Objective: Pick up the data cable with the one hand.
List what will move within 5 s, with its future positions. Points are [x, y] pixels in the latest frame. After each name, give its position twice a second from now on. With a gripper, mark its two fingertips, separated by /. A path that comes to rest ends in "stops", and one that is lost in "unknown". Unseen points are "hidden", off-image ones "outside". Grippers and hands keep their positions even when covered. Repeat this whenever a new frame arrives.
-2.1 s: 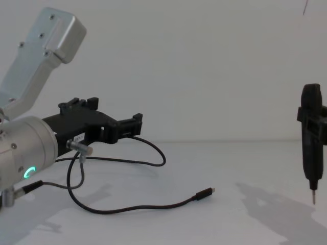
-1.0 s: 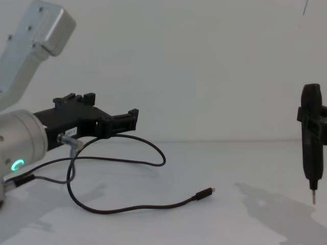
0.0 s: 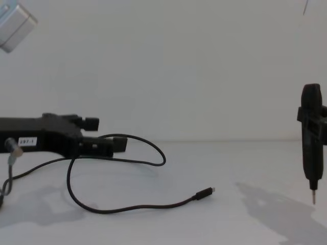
black data cable: [109, 176] [109, 176] [109, 176] [109, 176] [109, 176] [109, 176] [109, 176] [108, 166] [107, 155] [103, 143] [103, 143]
left gripper: [125, 144]/[98, 125] [125, 177]/[105, 154] [129, 202]/[113, 175] [137, 205]/[122, 178] [150, 207]/[133, 181] [154, 209]/[141, 188] [153, 214]/[148, 201] [152, 190]/[147, 181] [150, 166]/[147, 161] [144, 139]/[141, 135] [142, 138]/[139, 134]

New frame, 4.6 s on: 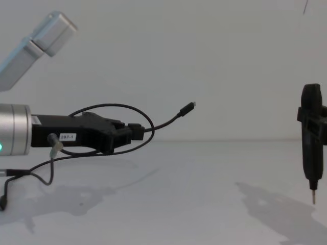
black data cable: [102, 140] [103, 144] [103, 149] [103, 151] stops
black voltage tester pen: [312, 137] [312, 137] [308, 122] [293, 94] [263, 71] [232, 66] [210, 61] [199, 57] [201, 55] [203, 55] [203, 59]
left gripper: [143, 133]/[140, 129] [141, 139]/[138, 135] [140, 145]/[137, 141] [139, 150]/[137, 145] stops
right gripper: [299, 114]/[313, 112] [299, 114]/[313, 112] [296, 99]/[311, 98] [283, 70]/[298, 70] [254, 46]/[267, 46] [223, 41]/[235, 42] [201, 36]/[214, 37] [191, 33]/[204, 33] [193, 31]/[206, 31] [194, 32]/[207, 33] [193, 36]/[206, 36]

